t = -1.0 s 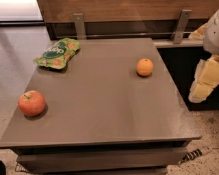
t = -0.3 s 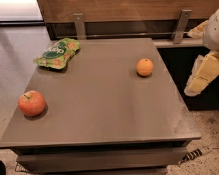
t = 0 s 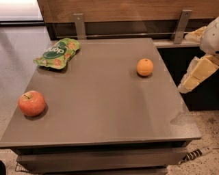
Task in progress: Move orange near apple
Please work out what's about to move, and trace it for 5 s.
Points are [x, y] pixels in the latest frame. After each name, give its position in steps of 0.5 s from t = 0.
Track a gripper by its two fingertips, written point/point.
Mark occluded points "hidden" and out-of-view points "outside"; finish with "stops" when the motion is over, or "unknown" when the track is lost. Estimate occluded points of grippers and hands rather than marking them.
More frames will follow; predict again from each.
orange: [145, 67] [145, 67] [145, 67] [145, 67] [145, 67] [145, 67] [145, 67] [144, 67] [144, 67] [142, 67] [141, 65]
robot gripper: [180, 90]/[185, 37] [167, 82]/[182, 37] [157, 79]/[177, 40] [149, 77]/[171, 43] [143, 77]/[165, 48] [139, 78]/[159, 51] [136, 77]/[154, 55] [133, 75]/[149, 57] [130, 72]/[144, 60] [130, 72]/[140, 61] [129, 70]/[139, 58]

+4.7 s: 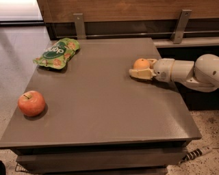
orange: [142, 67] [141, 64] [135, 65] [127, 69] [114, 78] [99, 87] [87, 91] [76, 95] [71, 98] [68, 99] [67, 100]
robot gripper: [130, 72]/[140, 60] [128, 69]/[139, 57] [122, 72]/[134, 58] [114, 78]/[127, 61] [101, 87]/[114, 69] [86, 96]/[99, 77] [74, 100]/[86, 81] [63, 104]/[75, 84] [58, 106]/[70, 87] [55, 108]/[67, 89] [54, 108]/[66, 90]

